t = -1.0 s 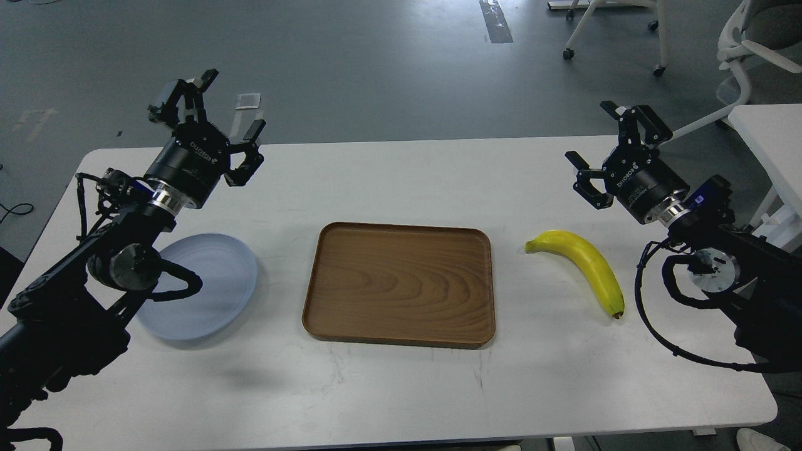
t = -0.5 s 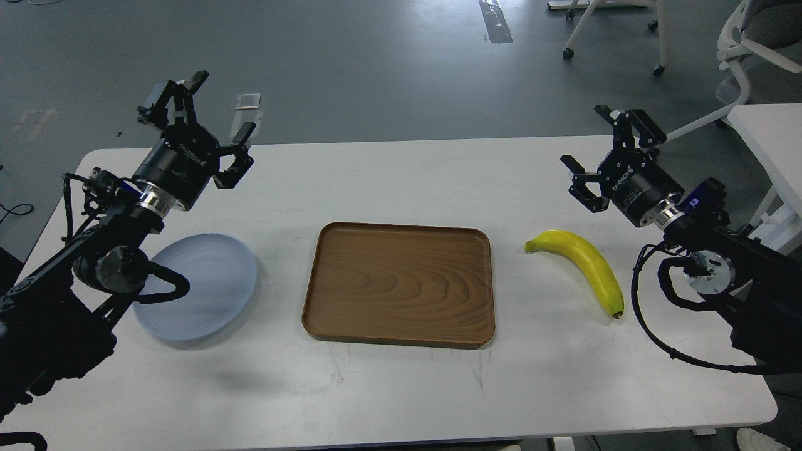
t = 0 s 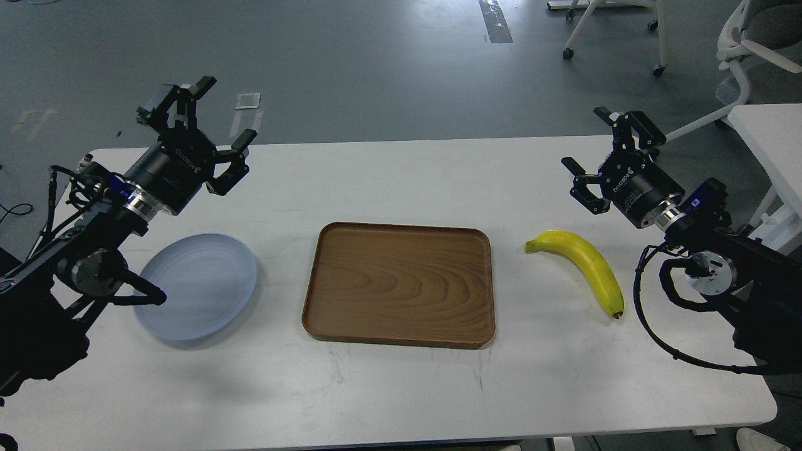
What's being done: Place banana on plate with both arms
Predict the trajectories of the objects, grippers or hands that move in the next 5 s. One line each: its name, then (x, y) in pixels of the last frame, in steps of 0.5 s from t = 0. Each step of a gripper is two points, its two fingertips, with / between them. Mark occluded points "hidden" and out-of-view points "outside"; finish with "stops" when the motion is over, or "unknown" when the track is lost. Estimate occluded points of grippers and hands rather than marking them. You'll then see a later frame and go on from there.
light blue plate: (195, 287) (195, 287) (195, 287) (195, 287) (195, 287) (200, 287) (229, 251) (347, 241) (406, 266) (412, 271) (412, 277)
robot's left gripper: (204, 73)/(245, 122) (229, 110)/(213, 131) (160, 259)/(117, 250) (155, 276)/(113, 275) (158, 286)/(127, 287) (152, 283)/(152, 283) (175, 239)/(175, 239) (311, 206)/(311, 206) (370, 230)/(370, 230) (376, 237)/(375, 236) (390, 240)/(354, 228)
robot's right gripper: (599, 110)/(567, 157) (595, 116)/(565, 162) (588, 120)/(559, 166) (587, 120)/(558, 166) (585, 123)/(557, 169) (584, 125)/(556, 171) (586, 125)/(557, 170) (588, 124)/(560, 170) (627, 104)/(596, 152) (638, 101)/(606, 149) (639, 102)/(607, 150)

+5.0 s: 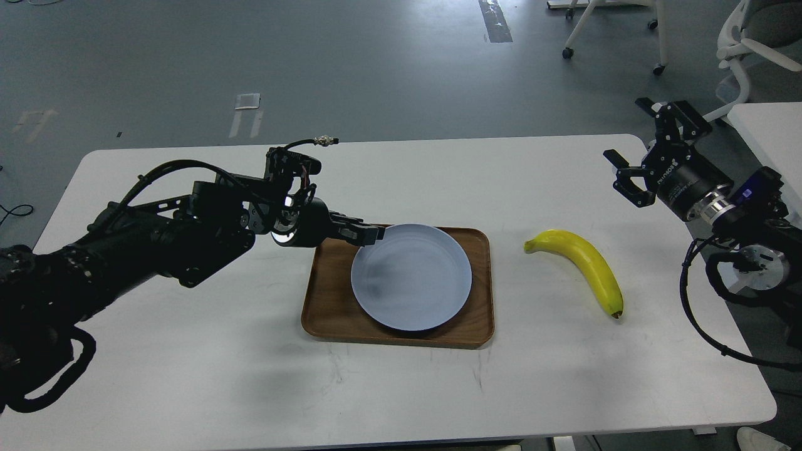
yellow banana: (583, 266) (583, 266) (583, 266) (583, 266) (582, 266) (581, 260) (589, 220) (489, 204) (412, 248) (417, 253) (412, 264)
robot's left gripper: (390, 240)/(354, 228) (326, 32)/(326, 84) (239, 13)/(280, 72) (226, 23)/(270, 80) (225, 29)/(269, 85) (220, 37)/(264, 91) (217, 35)/(261, 90) (210, 28)/(256, 83) (201, 26)/(248, 82) stops
robot's right gripper: (639, 102)/(607, 150) (629, 118)/(617, 166) (585, 185)/(618, 198) (571, 246)/(611, 240) (569, 266)/(606, 258) (579, 279)/(587, 277) (589, 231)/(596, 230) (473, 217)/(480, 214) (414, 257)/(423, 252) (413, 265)/(439, 253) (405, 258)/(441, 242)

